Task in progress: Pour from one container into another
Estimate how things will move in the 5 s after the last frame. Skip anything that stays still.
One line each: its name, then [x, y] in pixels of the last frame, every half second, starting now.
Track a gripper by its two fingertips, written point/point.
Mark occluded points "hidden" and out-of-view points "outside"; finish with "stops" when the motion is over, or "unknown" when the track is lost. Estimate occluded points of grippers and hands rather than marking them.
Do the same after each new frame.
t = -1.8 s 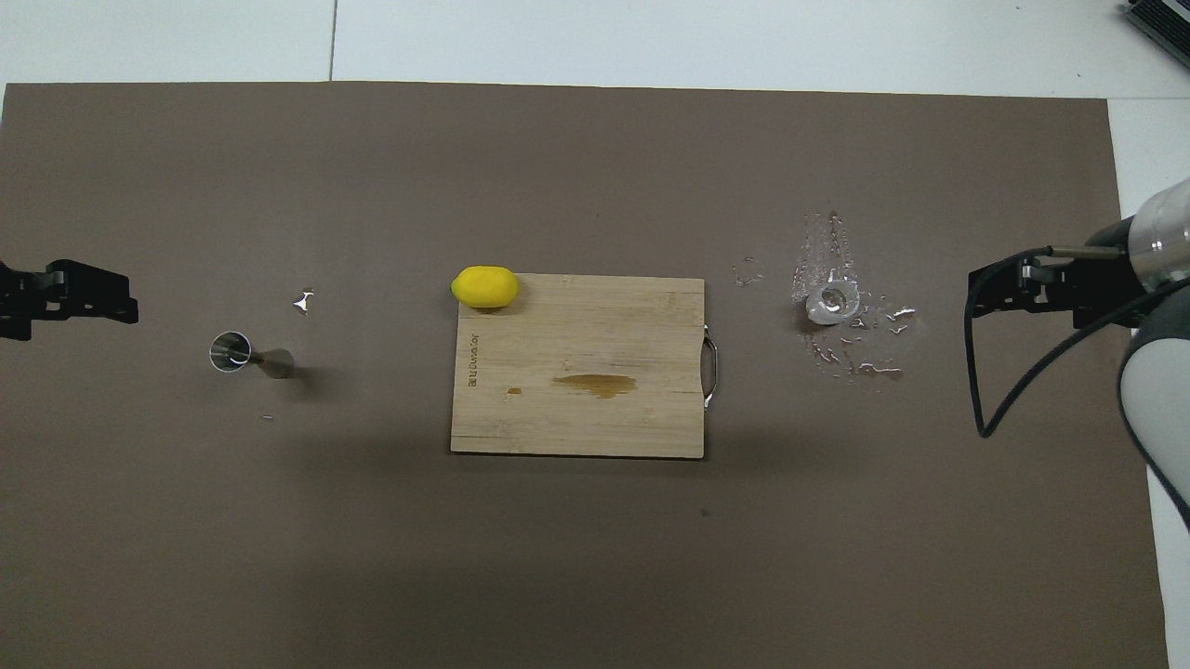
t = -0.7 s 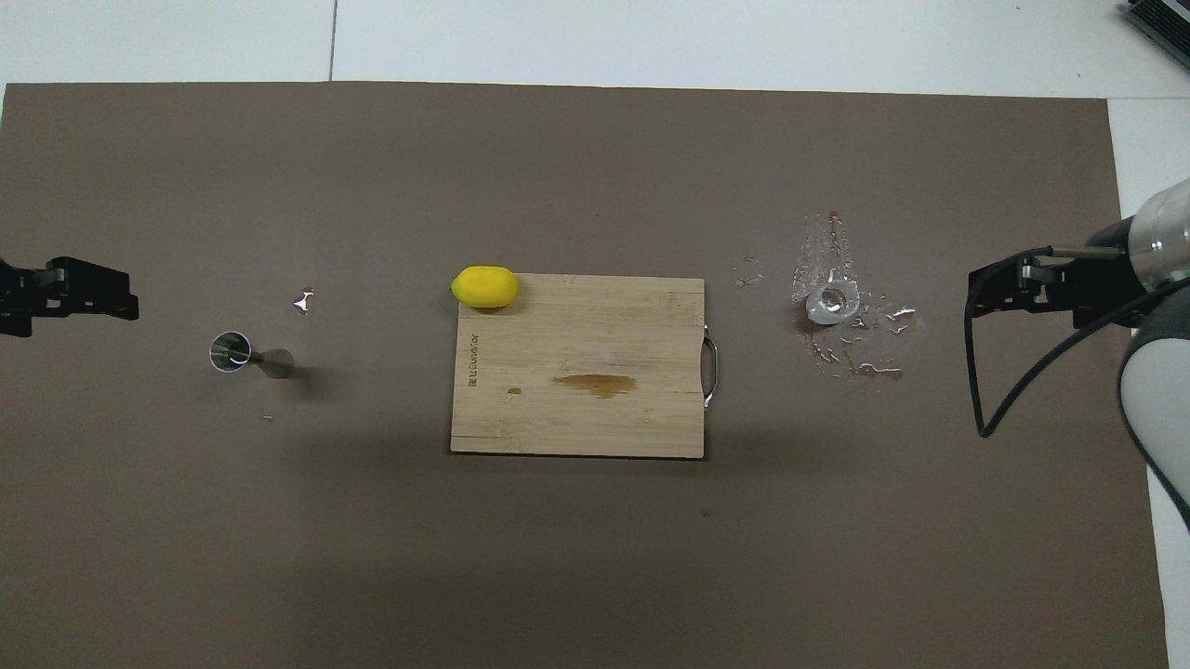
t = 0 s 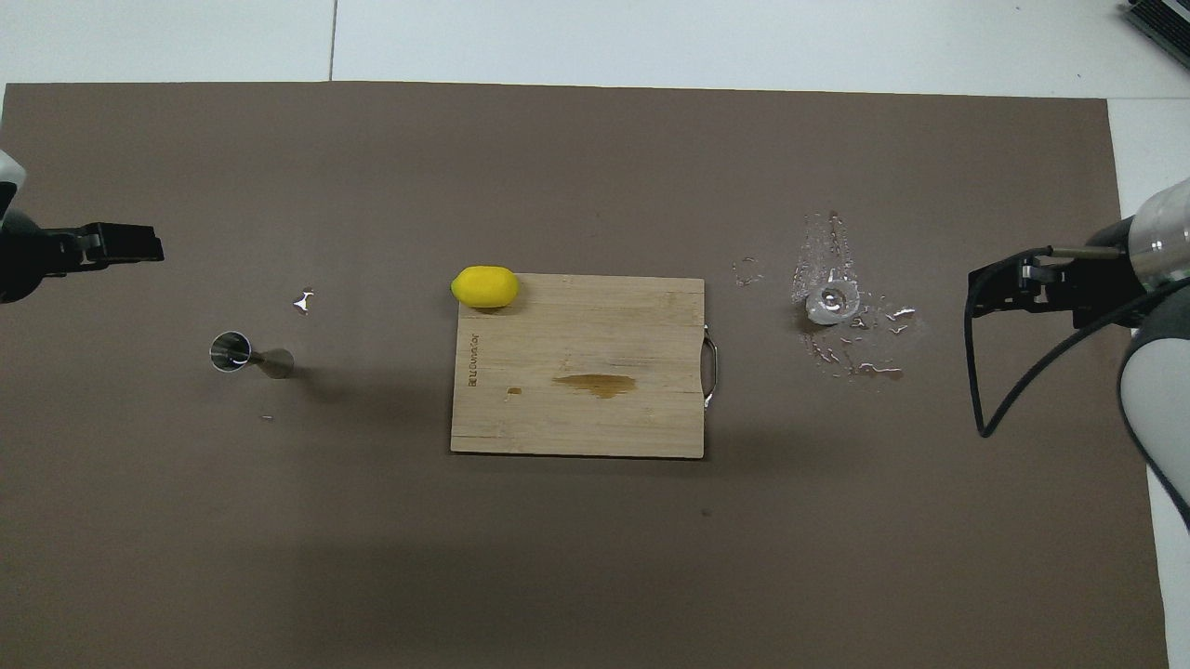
robot's left gripper: [149, 247]/[57, 262] [141, 249]/[49, 266] [153, 262]/[62, 277] [222, 298]/[131, 305] [257, 325]/[166, 326] [254, 340]/[178, 319] [222, 357]/[173, 312] [187, 373]/[167, 311] [179, 382]/[178, 307] [178, 382]/[180, 310] [212, 405]/[210, 333]

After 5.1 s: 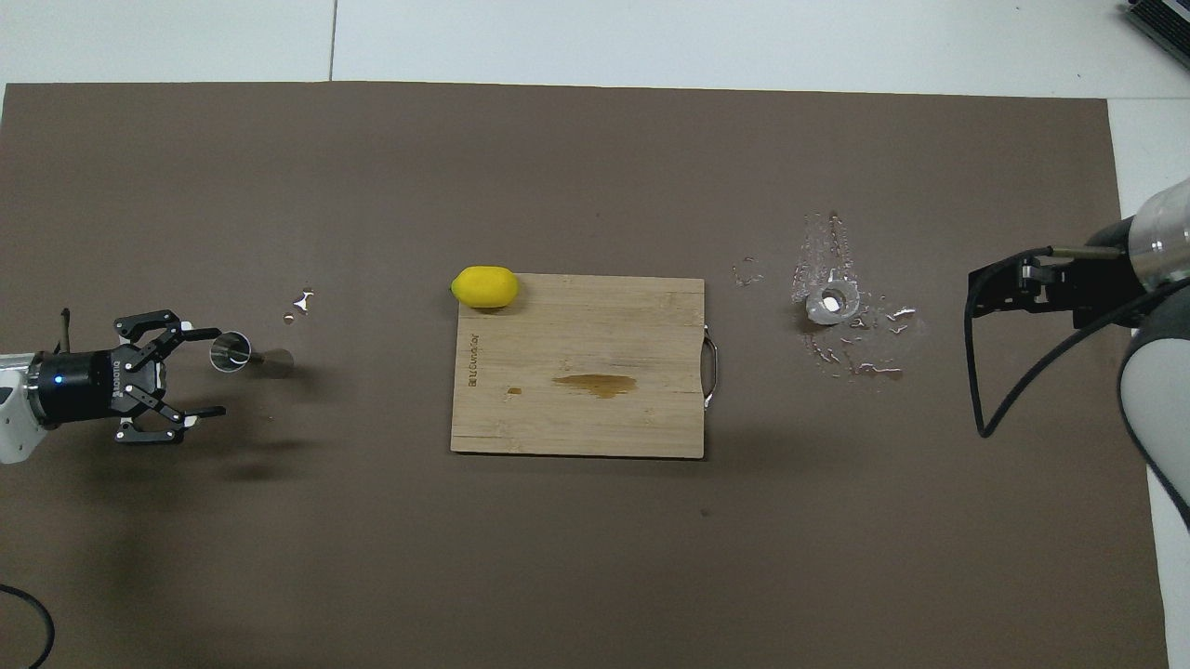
metal jigger: [249, 357] [249, 357] [249, 357] [249, 357] [249, 357] [254, 355] [290, 359] [337, 358] [430, 354] [547, 351] [606, 354]
robot's left gripper: [218, 405]/[215, 334] [229, 407]/[222, 337] [231, 383]/[216, 314] [238, 385]/[224, 319] [244, 375]/[234, 328] [246, 368]/[239, 335] [278, 371]/[274, 337] [357, 370]/[357, 335] [443, 369]/[443, 333] [561, 367]/[558, 332] [630, 372]/[622, 337]

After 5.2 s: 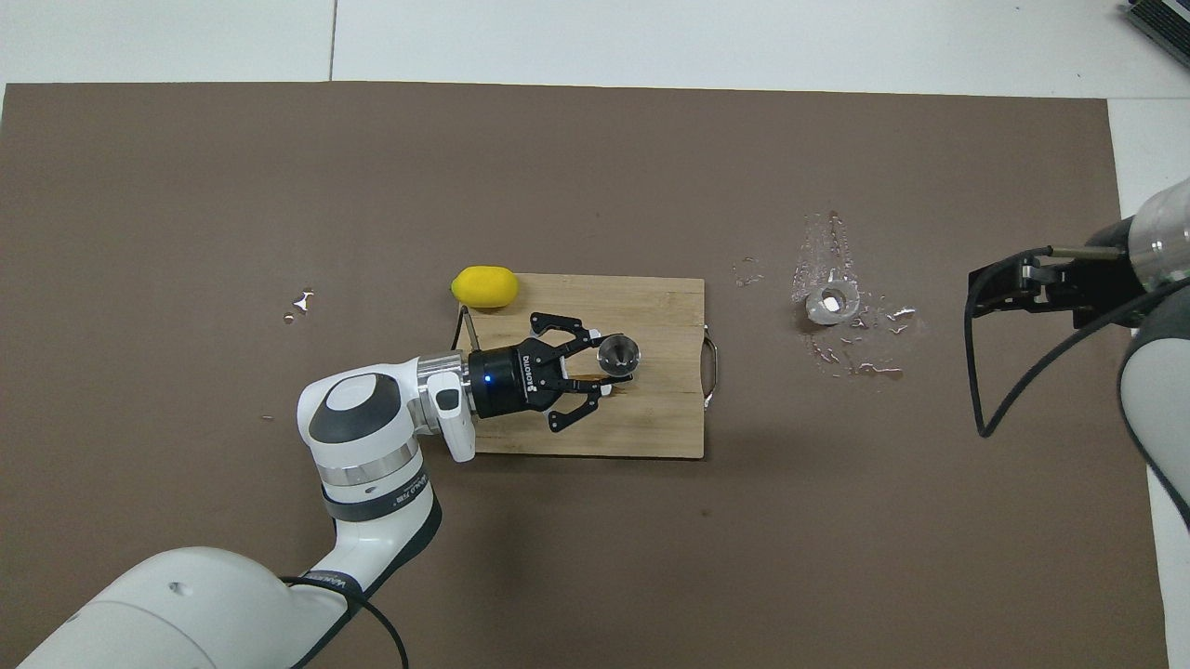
metal jigger: [619, 355] [643, 372] stops
robot's left gripper: [644, 376]/[635, 341] [653, 385]/[645, 349] [646, 395]/[631, 337] [609, 387]/[589, 320] [531, 395]/[517, 325] [402, 422]/[402, 347] [231, 452]/[248, 373] [107, 441]/[120, 362] [78, 409]/[57, 324] [99, 392]/[26, 327] [21, 380]/outside
robot's right gripper: [1075, 316]/[976, 306] [1075, 316]/[976, 306] [1075, 316]/[976, 306] [1075, 316]/[976, 306] [1065, 306]/[975, 274] [971, 316]/[925, 247] [914, 314]/[894, 250] [877, 325]/[865, 264] [849, 334]/[838, 275] [827, 323]/[822, 282] [816, 311]/[811, 276]

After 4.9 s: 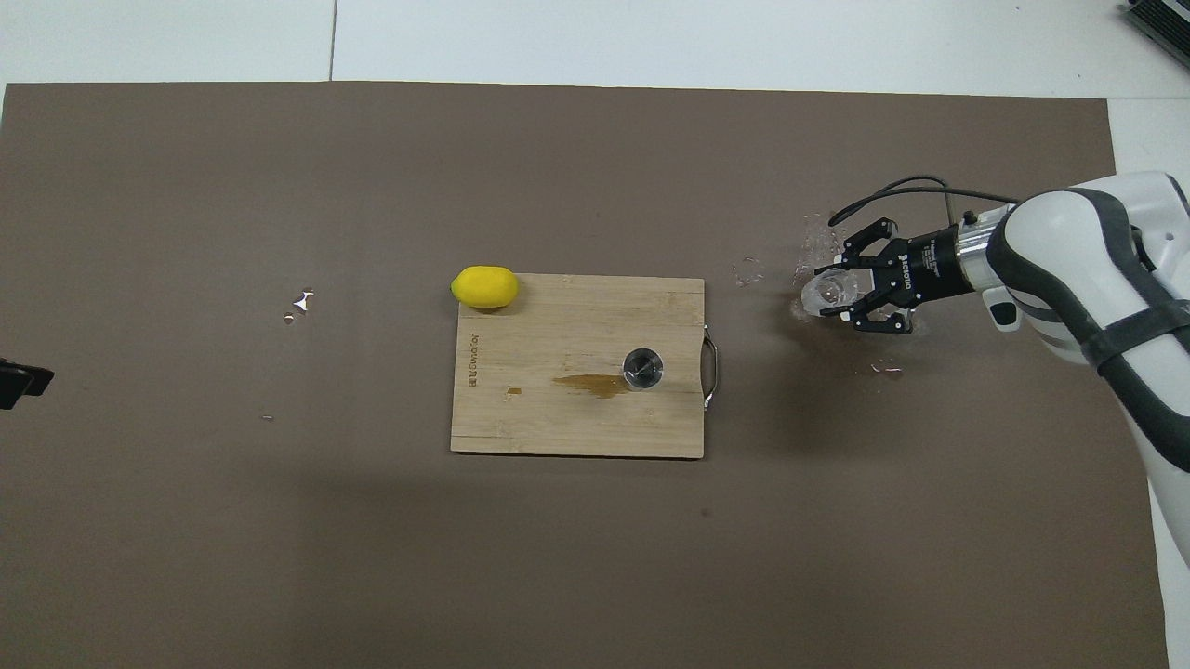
small clear glass: [827, 294] [773, 291] [699, 322] [673, 340] [673, 348] [673, 355] hidden hidden hidden hidden hidden
robot's left gripper: [32, 379]/outside [13, 388]/outside [55, 337]/outside [76, 320]/outside [79, 316]/outside stops
robot's right gripper: [821, 312]/[816, 277] [754, 317]/[749, 278] [696, 348]/[688, 309] [679, 361]/[666, 324] [684, 366]/[666, 329] [692, 368]/[670, 334] [687, 373]/[662, 341] [692, 367]/[665, 336] stops

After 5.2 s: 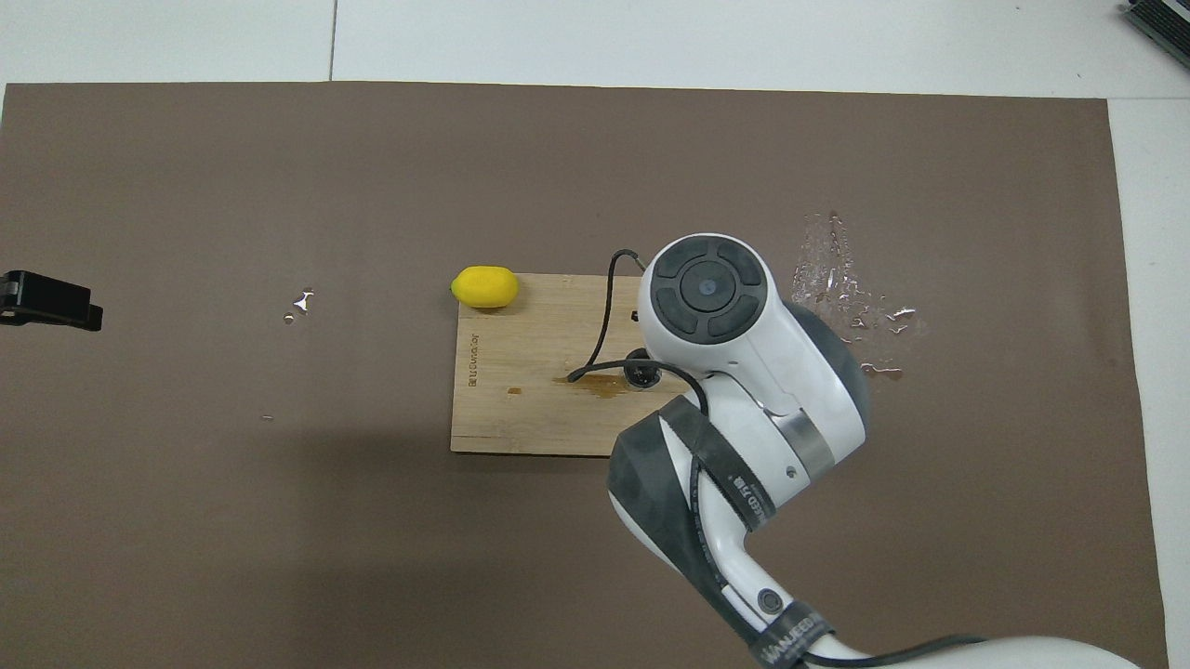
small clear glass: hidden [796, 316] [828, 318] [848, 315] stops
robot's right gripper: [698, 367]/[678, 331] [770, 340]/[758, 304] [833, 341]/[824, 307] [847, 339]/[835, 293] [875, 333]/[862, 268] [886, 329]/[853, 267] [913, 309]/[848, 277] [1019, 276]/[931, 258] [1052, 291]/[955, 278] [1046, 306]/[949, 302] [1046, 307]/[949, 303]

